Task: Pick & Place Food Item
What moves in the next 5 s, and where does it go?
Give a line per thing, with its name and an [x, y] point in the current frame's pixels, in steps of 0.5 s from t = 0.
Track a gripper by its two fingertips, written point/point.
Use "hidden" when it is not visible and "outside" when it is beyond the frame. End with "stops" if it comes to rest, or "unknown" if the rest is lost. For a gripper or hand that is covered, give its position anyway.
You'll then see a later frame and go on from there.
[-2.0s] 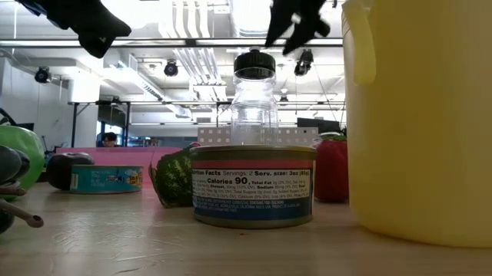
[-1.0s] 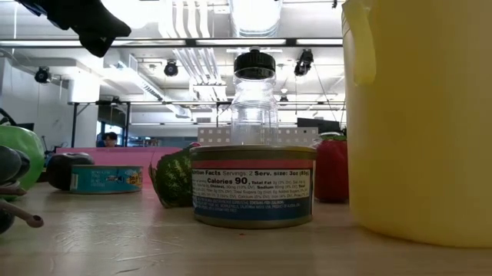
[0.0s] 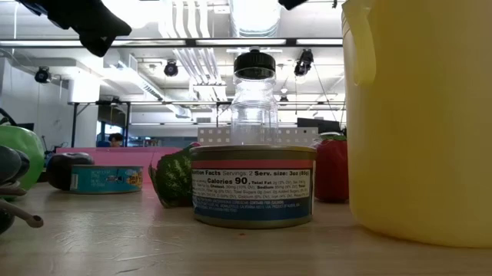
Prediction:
robot's left gripper: [129, 32]/[129, 31] [129, 32]/[129, 31] [129, 32]/[129, 31] [133, 47]/[132, 47] [125, 109]/[124, 109] [130, 152]/[130, 152] [128, 154]/[127, 154] [127, 154]/[127, 154] [126, 158]/[124, 159] [124, 162]/[122, 163] [123, 167]/[121, 167]

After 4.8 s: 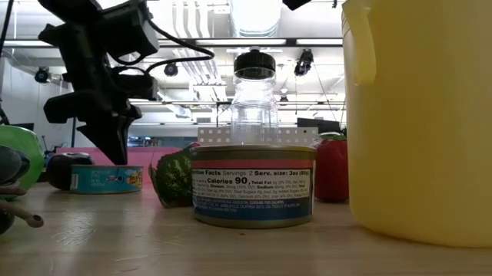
small teal food can: [107, 179] [108, 179] [111, 172] [112, 166] [111, 163] [110, 158] [115, 158] [122, 159] stops
robot's left gripper: [123, 166]/[121, 166] [120, 168]/[120, 168] [122, 168]/[122, 168] [123, 167]/[123, 167] [120, 168]/[120, 168] [114, 174]/[114, 174] [111, 177]/[111, 177] [106, 183]/[106, 183] [98, 182]/[98, 182] [109, 151]/[109, 151] [104, 129]/[104, 129]
robot's right gripper: [284, 8]/[288, 12] [284, 9]/[287, 11] [284, 8]/[288, 12] [284, 8]/[288, 11] [284, 8]/[288, 12] [283, 8]/[287, 11] [282, 6]/[285, 9] [281, 6]/[286, 10] [282, 6]/[285, 9] [281, 5]/[285, 9] outside/[282, 1]

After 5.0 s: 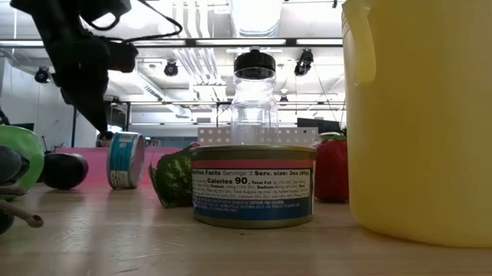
robot's left gripper: [104, 129]/[104, 129] [101, 124]/[101, 124] [100, 124]/[100, 124] [107, 114]/[107, 114] [107, 113]/[107, 113] [107, 113]/[107, 113] [118, 103]/[118, 103] [124, 107]/[124, 107] [109, 119]/[123, 115] [107, 132]/[144, 123] [92, 146]/[142, 146]
robot's right gripper: outside/[282, 1] outside outside outside outside stops

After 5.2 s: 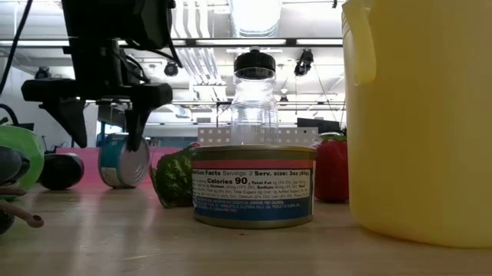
small teal food can: [124, 160] [119, 160] [120, 160] [120, 160] [118, 159] [121, 147] [122, 125] [116, 112] [116, 129] [114, 152] [112, 158]
robot's left gripper: [86, 145]/[135, 148] [97, 140]/[140, 145] [106, 146]/[141, 150] [112, 148]/[136, 151] [117, 149]/[132, 151] [121, 133]/[135, 133] [122, 111]/[134, 110] [117, 102]/[129, 104] [117, 122]/[128, 127] [113, 139]/[125, 146] [109, 144]/[125, 153]

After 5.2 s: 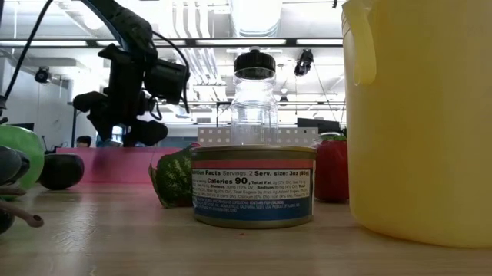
small teal food can: [111, 160] [115, 161] [118, 173] [118, 173] [118, 173] [116, 173] [107, 173] [102, 173] stops
robot's left gripper: [108, 144]/[128, 154] [112, 145]/[139, 157] [115, 147]/[145, 158] [125, 136]/[154, 145] [122, 150]/[153, 158] [111, 156]/[142, 165] [100, 154]/[131, 165] [118, 133]/[148, 141] [130, 101]/[152, 98] [129, 94]/[145, 84] [140, 89]/[143, 74]

